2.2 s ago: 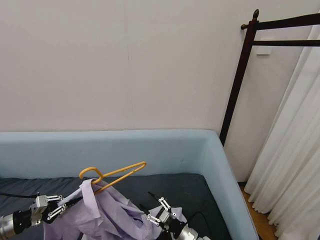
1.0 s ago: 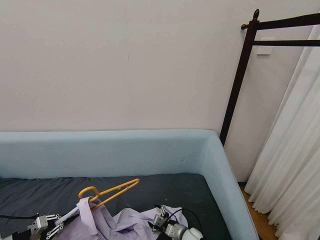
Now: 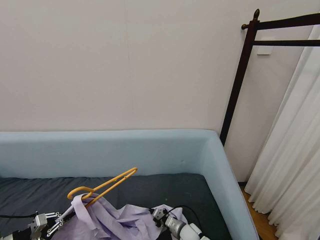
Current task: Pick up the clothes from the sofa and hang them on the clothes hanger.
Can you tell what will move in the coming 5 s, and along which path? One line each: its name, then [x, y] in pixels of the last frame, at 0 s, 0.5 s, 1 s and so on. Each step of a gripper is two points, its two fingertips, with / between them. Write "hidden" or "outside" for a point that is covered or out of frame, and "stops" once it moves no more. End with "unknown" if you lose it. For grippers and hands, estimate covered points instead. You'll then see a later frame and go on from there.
lilac short-sleeved shirt: [114, 226] [118, 217] [121, 208] [120, 198] [115, 188] [109, 180] [107, 180] [113, 185] [114, 187] [110, 189] [113, 193]
orange plastic hanger: [93, 199] [93, 203] [94, 207] [92, 194] [89, 168] [86, 146] [91, 147] [99, 153] [100, 155] [98, 158] [100, 162]
robot's left gripper: [76, 211]/[76, 211] [78, 220]/[78, 220] [77, 223]/[77, 224] [76, 211]/[76, 211] [79, 179]/[79, 180] [68, 161]/[69, 161] [73, 162]/[73, 163] [84, 173]/[84, 174] [85, 174]/[85, 174] [82, 176]/[82, 177] [84, 180]/[84, 181]
robot's right gripper: [150, 208]/[150, 208] [160, 166]/[160, 166] [152, 140]/[152, 140] [146, 151]/[146, 151] [166, 179]/[164, 183] [163, 182]/[157, 200] [147, 157]/[126, 175] [126, 154]/[114, 162] [123, 153]/[121, 155] [118, 159]/[118, 159] [109, 166]/[109, 166]

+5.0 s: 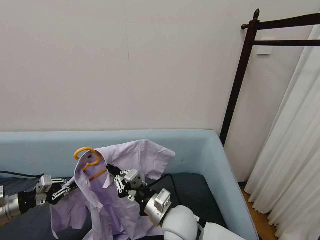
lilac short-sleeved shirt: [113, 193] [103, 195] [106, 206] [112, 213] [115, 211] [118, 208] [138, 195] [140, 173] [142, 166] [146, 162] [150, 160]
orange plastic hanger: [100, 162] [93, 164] [101, 178] [107, 187] [111, 186] [117, 182] [126, 158] [135, 121] [138, 110] [138, 106] [139, 103]
robot's left gripper: [84, 180]/[84, 181] [74, 177]/[74, 177] [78, 188]/[78, 189] [85, 197]/[85, 198] [84, 196]/[84, 197] [81, 181]/[81, 187] [61, 138]/[70, 153] [73, 147]/[87, 161] [95, 135]/[112, 142] [108, 126]/[119, 128] [120, 126]/[122, 127]
robot's right gripper: [109, 166]/[109, 166] [134, 156]/[123, 168] [157, 160]/[149, 182] [146, 173]/[141, 190] [145, 188]/[145, 193] [152, 186]/[152, 188] [163, 158]/[163, 159] [168, 132]/[168, 132] [171, 118]/[171, 118] stops

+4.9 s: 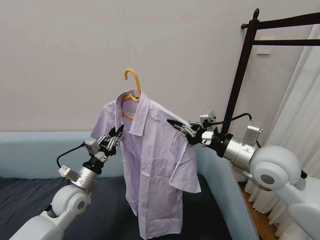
lilac short-sleeved shirt: [150, 160] [155, 157] [164, 154] [181, 144] [222, 125] [258, 119] [266, 124] [267, 120] [265, 122] stops
orange plastic hanger: [139, 103] [145, 99] [154, 94] [179, 81] [235, 59] [275, 55] [288, 64] [289, 62] [287, 63] [287, 65] [285, 66]
robot's left gripper: [118, 126]/[122, 127] [128, 122]/[128, 122] [126, 129]/[129, 130] [96, 140]/[108, 142] [89, 153]/[106, 155] [87, 152]/[104, 155] [90, 148]/[107, 151] [89, 149]/[106, 152] [88, 150]/[105, 153] [89, 151]/[106, 153] [87, 152]/[104, 155]
robot's right gripper: [170, 119]/[170, 119] [167, 121]/[167, 121] [177, 109]/[177, 109] [202, 88]/[202, 88] [277, 54]/[277, 54] [294, 62]/[294, 62] [305, 67]/[305, 67] [308, 67]/[308, 67] [304, 74]/[304, 74] [301, 73]/[300, 73] [285, 80]/[283, 80]

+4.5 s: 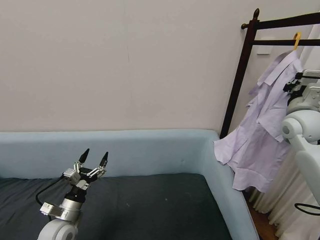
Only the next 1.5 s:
orange plastic hanger: [287, 65] [285, 66] [282, 67] [280, 68]
robot's left gripper: [89, 151]/[106, 153] [87, 152]/[104, 155] [86, 173]/[107, 170] [91, 190]/[112, 186]
robot's right gripper: [300, 73]/[300, 73] [285, 80]/[283, 80] [235, 123]/[222, 125] [222, 174]/[202, 175]

